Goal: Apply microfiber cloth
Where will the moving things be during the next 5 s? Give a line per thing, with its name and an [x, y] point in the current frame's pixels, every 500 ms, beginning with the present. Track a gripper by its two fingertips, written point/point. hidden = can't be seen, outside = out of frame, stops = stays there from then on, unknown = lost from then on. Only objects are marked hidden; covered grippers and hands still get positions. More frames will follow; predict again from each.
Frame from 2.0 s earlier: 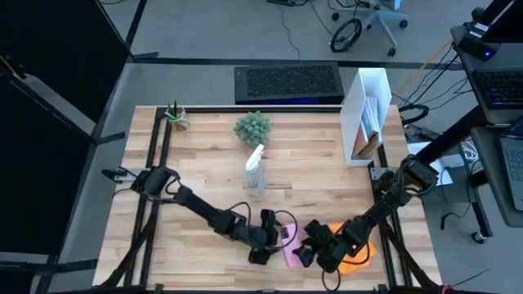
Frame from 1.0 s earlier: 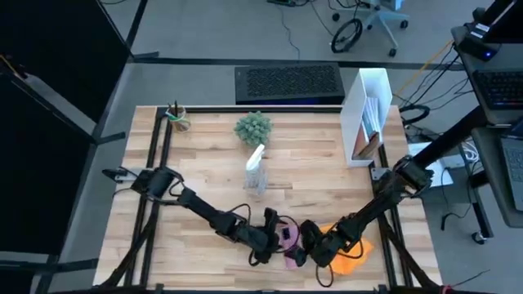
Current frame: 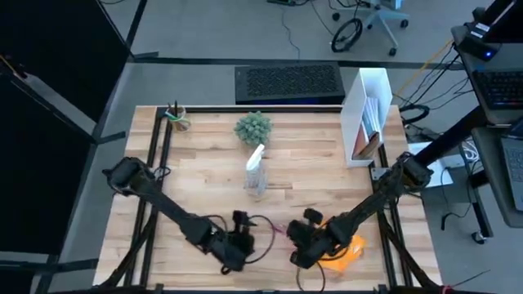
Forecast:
smartphone with pink case: [295, 233] [278, 226] [274, 228] [273, 229] [273, 229] [273, 229] [275, 229] hidden hidden hidden [275, 230]
orange microfiber cloth: [337, 245] [336, 244] [336, 244] [336, 244] [335, 244] [331, 246] [326, 249] [280, 229] [285, 234] [288, 232] [291, 230]
left gripper: [254, 251]/[257, 225] [243, 261]/[241, 233] [243, 256]/[240, 229] [243, 256]/[240, 229] [248, 253]/[246, 228] [261, 240]/[260, 220] stops
right gripper: [288, 238]/[289, 231] [273, 229]/[273, 223] [271, 232]/[271, 225] [275, 237]/[276, 220] [303, 246]/[303, 226] [321, 261]/[323, 239] [318, 252]/[320, 247] [274, 229]/[275, 225] [278, 233]/[279, 228] [280, 232]/[281, 227] [283, 231]/[284, 226]

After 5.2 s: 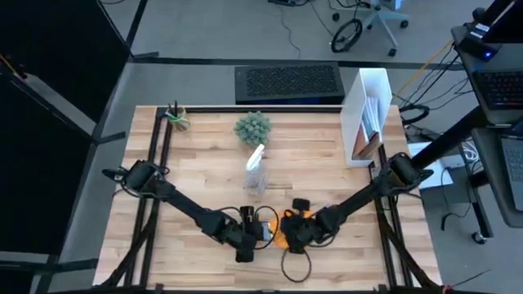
orange microfiber cloth: [292, 229] [303, 233] [309, 238] [302, 237] [280, 236] [286, 238] [298, 239] [295, 234] [292, 227] [277, 225] [300, 234]
right gripper: [284, 230]/[284, 225] [294, 233]/[295, 228] [297, 237]/[299, 232] [294, 237]/[295, 232] [275, 235]/[275, 230] [280, 236]/[281, 231] [291, 238]/[292, 233] [285, 233]/[286, 228] [285, 227]/[286, 223] [269, 222]/[270, 218] [290, 232]/[291, 227]

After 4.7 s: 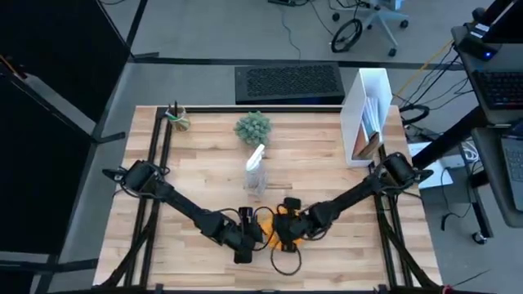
orange microfiber cloth: [282, 228] [316, 239] [328, 238] [331, 238] [331, 238] [329, 222] stops
left gripper: [260, 241]/[261, 223] [259, 242]/[261, 223] [256, 244]/[258, 222] [249, 237]/[249, 215] [245, 231]/[246, 216] [245, 232]/[246, 217] [248, 235]/[250, 219] [242, 209]/[243, 203] [230, 190]/[230, 187] [223, 182]/[223, 180] [220, 182]/[220, 180]
right gripper: [275, 225]/[275, 220] [303, 238]/[305, 233] [316, 231]/[319, 226] [318, 234]/[322, 215] [322, 252]/[325, 240] [318, 229]/[320, 222] [315, 238]/[318, 224] [297, 203]/[297, 198] [310, 184]/[310, 181] [317, 177]/[317, 176] [322, 179]/[322, 177]

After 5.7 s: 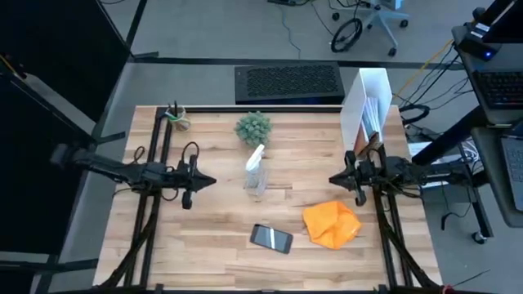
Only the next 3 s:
left gripper: [217, 181]/[217, 180] [208, 179]/[208, 177] stops

